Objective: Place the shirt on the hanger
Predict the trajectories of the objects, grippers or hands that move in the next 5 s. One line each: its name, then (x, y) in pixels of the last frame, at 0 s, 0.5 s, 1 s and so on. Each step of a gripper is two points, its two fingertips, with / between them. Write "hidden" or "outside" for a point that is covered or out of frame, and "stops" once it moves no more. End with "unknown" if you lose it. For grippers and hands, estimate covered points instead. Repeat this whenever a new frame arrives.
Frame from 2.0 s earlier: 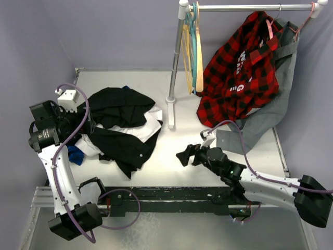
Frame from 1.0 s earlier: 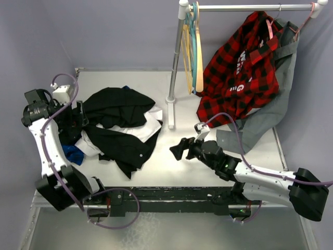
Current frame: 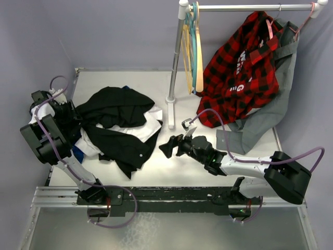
black button-up shirt: (109, 110) (107, 109) (114, 112) (117, 115) (118, 116) (117, 116) (116, 116) (116, 116) (116, 116) (118, 114) (120, 112)
beige plastic hanger: (199, 51) (199, 51) (199, 51) (199, 51) (199, 51) (199, 51) (199, 51) (199, 51) (199, 51) (203, 50) (207, 48)
robot's left gripper: (76, 120)/(82, 118) (85, 100)/(85, 100) (128, 96)/(128, 96) (136, 99)/(146, 112) (85, 97)/(104, 111) (66, 119)/(84, 126) (64, 123)/(81, 130) (69, 124)/(84, 134) (73, 129)/(85, 143) (76, 120)/(85, 137) (97, 116)/(100, 135)
robot's right gripper: (159, 146)/(172, 140) (162, 143)/(175, 137) (191, 132)/(204, 127) (189, 139)/(204, 133) (161, 153)/(171, 135) (133, 144)/(137, 126) (126, 144)/(127, 130) (130, 139)/(130, 127) (131, 131)/(131, 131) (148, 110)/(148, 110) (150, 109)/(150, 109)

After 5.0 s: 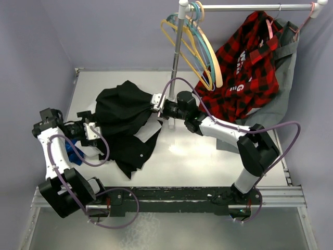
black button-up shirt: (120, 113) (120, 110) (121, 108) (115, 91) (110, 74) (99, 73) (120, 130) (124, 142) (126, 143) stops
beige plastic hanger: (207, 48) (208, 47) (209, 46) (208, 47) (206, 48) (205, 49) (202, 48) (200, 48) (199, 47) (204, 48) (210, 47)
robot's left gripper: (96, 116)/(100, 135) (103, 126)/(105, 138) (103, 120)/(103, 120) (79, 81)/(79, 81) (37, 38)/(37, 38) (2, 6)/(2, 6) (66, 65)/(66, 65) (104, 106)/(104, 106) (108, 93)/(108, 93) (91, 81)/(108, 91) (88, 86)/(106, 96)
robot's right gripper: (150, 109)/(150, 109) (149, 109)/(149, 109) (150, 109)/(150, 109) (145, 79)/(145, 79) (151, 30)/(151, 30) (153, 13)/(153, 13) (161, 90)/(161, 90) (154, 131)/(154, 131) (155, 112)/(158, 112) (161, 113)/(172, 110) (164, 137)/(175, 132)

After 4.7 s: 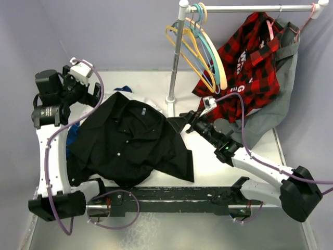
beige plastic hanger: (210, 49) (210, 46) (211, 43) (210, 46) (207, 49) (200, 47) (192, 47) stops
teal plastic hanger: (200, 45) (200, 41) (199, 38) (201, 42) (200, 45) (195, 44) (187, 44) stops
yellow plastic hanger: (192, 54) (189, 50) (187, 48) (190, 49) (191, 52) (188, 51) (182, 52) (178, 52) (179, 50) stops
robot's left gripper: (83, 81)/(102, 93) (95, 90)/(112, 98) (101, 95)/(118, 102) (101, 96)/(118, 104) stops
robot's right gripper: (168, 118)/(179, 114) (158, 156)/(167, 144) (188, 39)/(213, 24) (206, 36)/(224, 29) (208, 36)/(220, 31) (204, 39)/(214, 36) (199, 37)/(210, 34) (194, 41)/(200, 41) (193, 41)/(197, 43) (192, 40)/(195, 42) (189, 42)/(193, 43)

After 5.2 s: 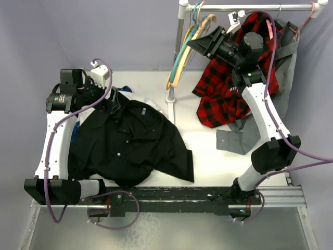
beige plastic hanger: (191, 47) (191, 46) (192, 45) (194, 47) (203, 68) (207, 108) (198, 134) (183, 140) (167, 145) (156, 142) (145, 140)
robot's left gripper: (103, 98)/(119, 106) (103, 98)/(119, 106) (103, 98)/(119, 106) (103, 99)/(120, 107) (104, 99)/(120, 107) (108, 101)/(122, 111) (115, 108)/(127, 116) (119, 107)/(128, 113) (124, 109)/(125, 109) (124, 103)/(124, 104) (125, 101)/(125, 101)
robot's right gripper: (188, 42)/(191, 44) (188, 43)/(190, 44) (189, 45)/(189, 45) (191, 50)/(191, 50) (199, 65)/(199, 65) (207, 122)/(207, 122) (203, 157)/(203, 157) (185, 158)/(185, 158) (171, 148)/(171, 148) (161, 148)/(161, 148) (148, 144)/(148, 144)

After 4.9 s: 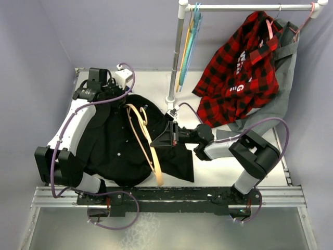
beige plastic hanger: (146, 141) (140, 136) (140, 126) (146, 129) (147, 130) (148, 131) (149, 129) (148, 124) stops
robot's left gripper: (125, 101)/(125, 101) (126, 102)/(126, 102) (125, 103)/(125, 103) (125, 109)/(126, 109) (126, 111)/(127, 111) (127, 111)/(127, 111) (124, 109)/(126, 110) (119, 100)/(129, 112) (129, 104)/(141, 117) (128, 111)/(138, 120) (139, 117)/(139, 117)
robot's right gripper: (150, 145)/(150, 145) (142, 138)/(142, 138) (146, 126)/(146, 126) (152, 124)/(152, 131) (156, 138)/(157, 140) (152, 137)/(152, 137) (151, 130)/(151, 130) (148, 126)/(148, 125) stops

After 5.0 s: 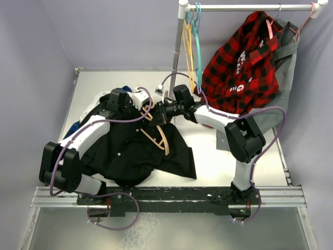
beige plastic hanger: (149, 122) (149, 122) (150, 122) (151, 121) (151, 120) (148, 117) (146, 118) (143, 121) (142, 123) (137, 119) (134, 117)
teal plastic hanger: (197, 46) (197, 46) (197, 46) (197, 46) (197, 46) (196, 46) (193, 45) (192, 46) (191, 45) (190, 44) (187, 42)
yellow plastic hanger: (188, 54) (188, 54) (188, 54) (188, 54) (188, 54) (188, 54) (187, 54) (187, 54) (186, 53) (184, 52) (182, 50)
robot's left gripper: (139, 117)/(139, 117) (132, 109)/(144, 122) (132, 119)/(146, 128) (135, 116)/(146, 122) (140, 119)/(140, 119) (126, 116)/(126, 116) (110, 110)/(110, 110) (109, 110)/(109, 110) (110, 107)/(110, 107) (115, 114)/(115, 114) (125, 122)/(125, 122)
robot's right gripper: (150, 124)/(150, 124) (150, 124)/(151, 124) (151, 124)/(151, 123) (151, 123)/(152, 123) (152, 122)/(152, 122) (148, 117)/(149, 116) (149, 122)/(149, 121) (144, 124)/(144, 123) (144, 125)/(145, 124) (137, 120)/(138, 120) (133, 121)/(134, 121)

